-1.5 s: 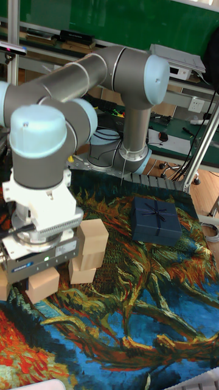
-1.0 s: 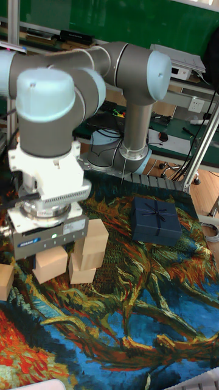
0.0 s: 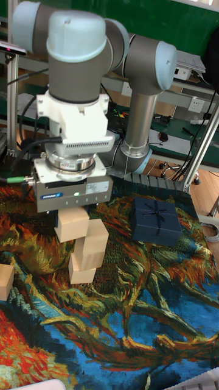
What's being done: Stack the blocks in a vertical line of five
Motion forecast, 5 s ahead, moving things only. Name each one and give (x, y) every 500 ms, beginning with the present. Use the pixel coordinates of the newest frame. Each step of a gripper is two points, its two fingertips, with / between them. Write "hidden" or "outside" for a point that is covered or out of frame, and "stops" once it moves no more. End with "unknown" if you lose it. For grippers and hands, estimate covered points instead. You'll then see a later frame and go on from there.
light wooden block: (72, 223) (83, 221) (94, 219) (98, 220) stops
parallel robot gripper: (56, 227)/(86, 221) (67, 225)/(97, 219) (78, 222)/(108, 217) (82, 223)/(112, 219) (83, 224)/(113, 220) (82, 223)/(112, 218) (82, 222)/(112, 218) (82, 222)/(112, 217) (83, 221)/(112, 217) (83, 221)/(112, 217) (83, 222)/(113, 219)

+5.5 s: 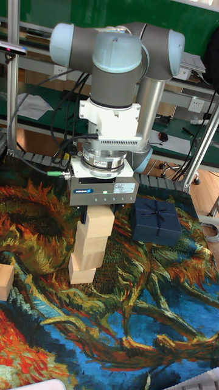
parallel robot gripper: (83, 223)/(113, 220) (83, 223)/(112, 219) (82, 221)/(112, 218) (82, 221)/(112, 217) (82, 220)/(112, 216) (82, 221)/(111, 216) (82, 222)/(111, 216) (80, 224)/(114, 217) (77, 224)/(115, 218) (64, 218)/(106, 212) (52, 211)/(96, 206)

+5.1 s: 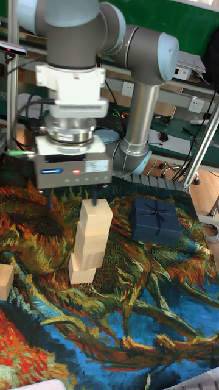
parallel robot gripper: (50, 210)/(94, 205) (35, 234)/(72, 232) (15, 264)/(43, 265) (0, 289)/(21, 292) (0, 287)/(14, 291) (0, 285)/(11, 290) (0, 284)/(13, 289) (0, 284)/(15, 288) (0, 282)/(16, 287) stops

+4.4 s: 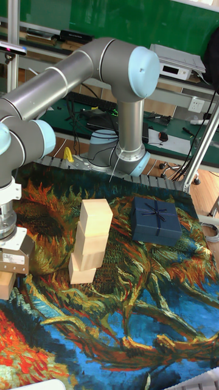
wooden block with darker grain: (2, 281) (2, 281) (2, 281) (2, 281) (1, 281) (0, 281) (17, 266) (38, 246) (59, 227) (60, 223) (62, 218)
parallel robot gripper: (0, 281)/(18, 286) (0, 282)/(18, 286) (0, 282)/(17, 286) (0, 282)/(15, 286) (0, 281)/(13, 286) (0, 281)/(10, 286) (12, 267)/(28, 269) (27, 249)/(52, 249) (43, 231)/(75, 228) (45, 227)/(77, 224) (47, 221)/(79, 218)

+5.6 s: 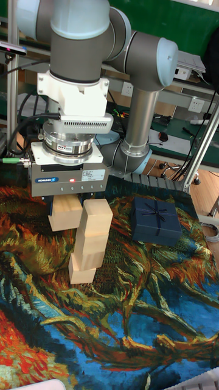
wooden block with darker grain: (65, 211) (64, 212) (64, 213) (66, 208) (68, 202) (76, 198) (88, 196) (100, 193) (101, 198) (101, 197) (100, 196)
parallel robot gripper: (50, 215)/(81, 211) (50, 216)/(81, 212) (49, 216)/(80, 213) (50, 212)/(82, 208) (52, 206)/(85, 202) (60, 202)/(93, 198) (73, 199)/(104, 195) (85, 197)/(116, 193) (87, 203)/(117, 198) (86, 202)/(117, 197) (86, 200)/(116, 196)

